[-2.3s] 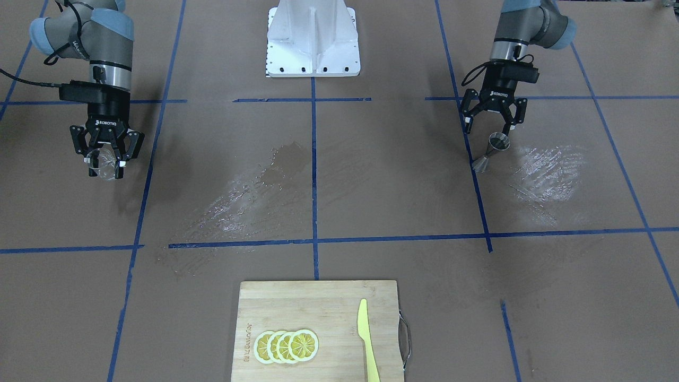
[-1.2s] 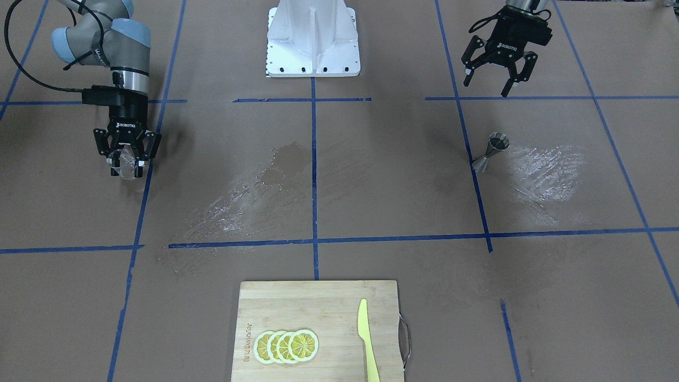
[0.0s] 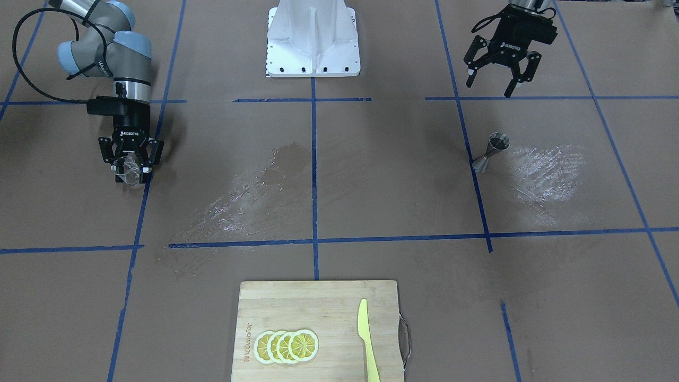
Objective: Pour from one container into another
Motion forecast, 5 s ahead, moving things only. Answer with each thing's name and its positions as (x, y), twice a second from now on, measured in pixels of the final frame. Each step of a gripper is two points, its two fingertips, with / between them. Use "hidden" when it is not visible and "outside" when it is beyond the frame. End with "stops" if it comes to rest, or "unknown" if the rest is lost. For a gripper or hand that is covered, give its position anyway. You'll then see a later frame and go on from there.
robot's left gripper: (505, 97)/(470, 87) (504, 97)/(469, 86) (503, 96)/(468, 85) (501, 95)/(466, 83) (499, 93)/(464, 81) (501, 91)/(466, 78) (530, 82)/(493, 66) (580, 85)/(536, 69) (671, 96)/(609, 85) outside/(672, 107) outside
robot's right gripper: (141, 185)/(121, 183) (148, 181)/(114, 179) (149, 180)/(113, 178) (145, 179)/(108, 177) (148, 156)/(111, 156) (147, 126)/(111, 128) (150, 97)/(113, 99) (148, 83)/(106, 80) (127, 89)/(77, 86) (53, 108)/outside outside

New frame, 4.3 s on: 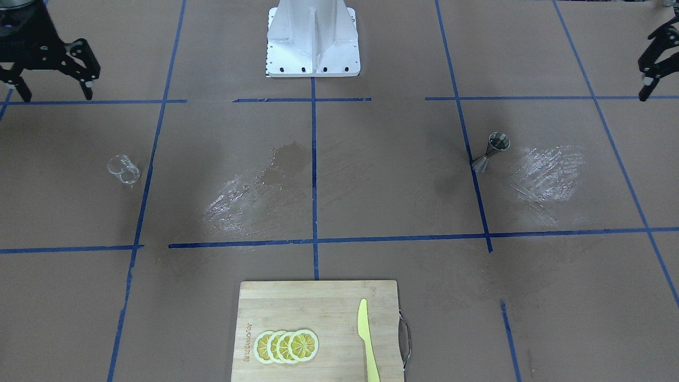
robot's left gripper: outside/(643, 99) outside outside outside outside outside stops
robot's right gripper: (87, 98)/(31, 100) outside outside outside outside outside outside outside outside stops

